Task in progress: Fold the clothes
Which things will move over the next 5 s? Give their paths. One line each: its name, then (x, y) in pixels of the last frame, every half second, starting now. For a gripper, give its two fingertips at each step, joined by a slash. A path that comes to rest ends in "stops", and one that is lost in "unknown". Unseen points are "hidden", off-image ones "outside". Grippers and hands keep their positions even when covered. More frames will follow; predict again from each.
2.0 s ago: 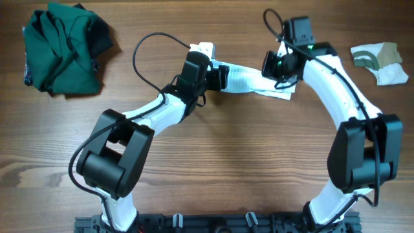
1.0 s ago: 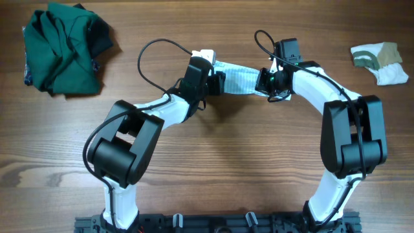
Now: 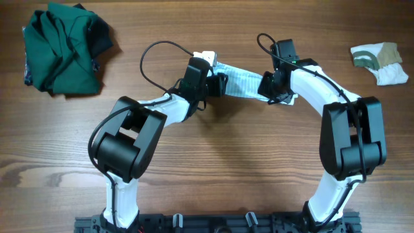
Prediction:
light blue striped garment: (249, 83) (250, 83) (248, 83) (247, 83) (247, 83) (247, 83) (247, 83) (247, 83) (247, 83) (246, 85) (237, 93)
robot's left gripper: (213, 76)/(227, 77) (214, 77)/(229, 78) (214, 75)/(232, 77) (212, 73)/(233, 75) (185, 64)/(210, 68) (188, 62)/(210, 72) (192, 67)/(212, 76) (214, 65)/(214, 65) (217, 77)/(219, 78) (211, 83)/(214, 84) (203, 99)/(211, 101)
robot's right gripper: (269, 95)/(269, 95) (287, 97)/(287, 97) (282, 90)/(297, 97) (283, 78)/(311, 90) (282, 85)/(310, 97) (277, 92)/(304, 103) stops

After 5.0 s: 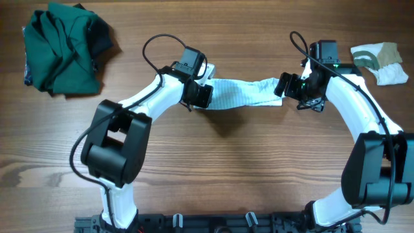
light blue striped garment: (237, 93) (235, 93) (234, 93) (234, 93) (234, 93) (238, 95) (239, 94) (234, 94) (229, 96) (228, 98) (228, 100)
robot's left gripper: (203, 99)/(211, 101) (187, 88)/(214, 93) (170, 84)/(196, 85) (170, 84)/(196, 85) (170, 87)/(196, 88) stops
robot's right gripper: (276, 91)/(303, 102) (274, 89)/(301, 99) (271, 89)/(298, 95) (259, 95)/(284, 98) (264, 98)/(274, 99) (277, 99)/(278, 100) (282, 82)/(283, 82) (250, 89)/(251, 89) (239, 92)/(240, 92) (225, 94)/(233, 94) (220, 93)/(236, 93)

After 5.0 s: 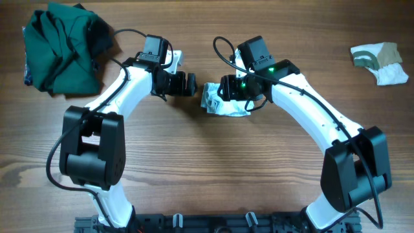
light blue striped garment: (228, 100) (228, 100) (228, 100) (228, 100) (229, 100) (232, 100) (234, 100) (235, 100) (235, 99) (225, 95) (216, 91)
robot's left gripper: (171, 89)/(197, 90) (190, 86)/(215, 91) (190, 89)/(214, 90) (196, 98)/(217, 97) (206, 103)/(226, 105) (208, 100)/(227, 102) (215, 104)/(215, 104) (200, 98)/(220, 98) (211, 100)/(231, 103) (217, 104)/(224, 105) (202, 100)/(202, 100)
robot's right gripper: (219, 93)/(236, 92) (269, 71)/(290, 80) (273, 76)/(295, 84) (271, 76)/(293, 84) (271, 76)/(293, 84) (270, 77)/(291, 85) (269, 77)/(290, 85) (269, 77)/(289, 85) (265, 78)/(284, 85) stops

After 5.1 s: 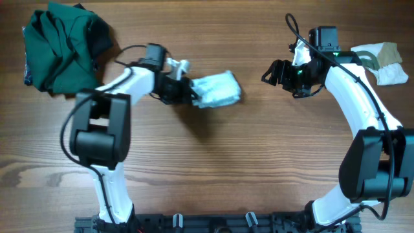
light blue striped garment: (215, 90) (190, 85) (195, 85) (202, 83) (203, 83) (185, 69) (141, 51) (89, 36) (47, 21) (54, 8) (66, 22)
robot's left gripper: (195, 97)/(195, 97) (169, 98)/(183, 91) (172, 94)/(191, 83) (183, 93)/(190, 90) (188, 91)/(188, 91) (171, 70)/(171, 70) (144, 44)/(144, 44) (87, 4)/(87, 4) (47, 29)/(48, 29) (49, 8)/(49, 8) (75, 41)/(75, 40)

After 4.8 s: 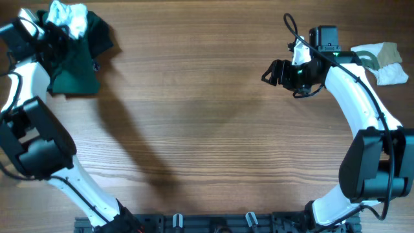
light blue striped garment: (67, 19) (64, 28) (63, 27) (63, 28) (61, 31) stops
robot's left gripper: (69, 30)/(70, 30) (65, 46)/(65, 46) (55, 46)/(59, 36) (50, 40)/(57, 23) (39, 32)/(47, 13) (73, 2)/(73, 2) (65, 22)/(65, 22) (53, 22)/(62, 16) (15, 8)/outside (58, 85)/(97, 75) (77, 129)/(115, 121)
robot's right gripper: (264, 79)/(283, 85) (264, 79)/(283, 86) (264, 79)/(283, 86) (264, 79)/(283, 86) (264, 79)/(283, 86) (264, 79)/(283, 85) (264, 79)/(283, 85) (263, 79)/(283, 85) (265, 73)/(289, 84) (283, 66)/(310, 77) (286, 66)/(313, 77)

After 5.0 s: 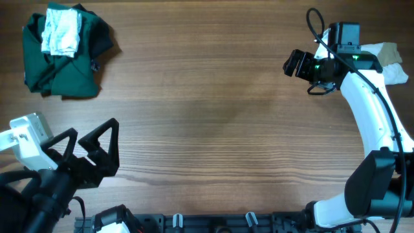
robot's left gripper: (77, 129)/(115, 121) (91, 131)/(128, 127) (124, 113)/(156, 123) (116, 118)/(149, 122) (108, 124)/(139, 122) stops
robot's right gripper: (286, 66)/(313, 77) (286, 66)/(313, 77) (286, 66)/(314, 77) (286, 66)/(314, 77) (286, 66)/(314, 77) (286, 66)/(314, 77) (286, 66)/(314, 77) (306, 55)/(340, 67) (314, 81)/(347, 91) (299, 114)/(330, 116) (298, 118)/(330, 119)

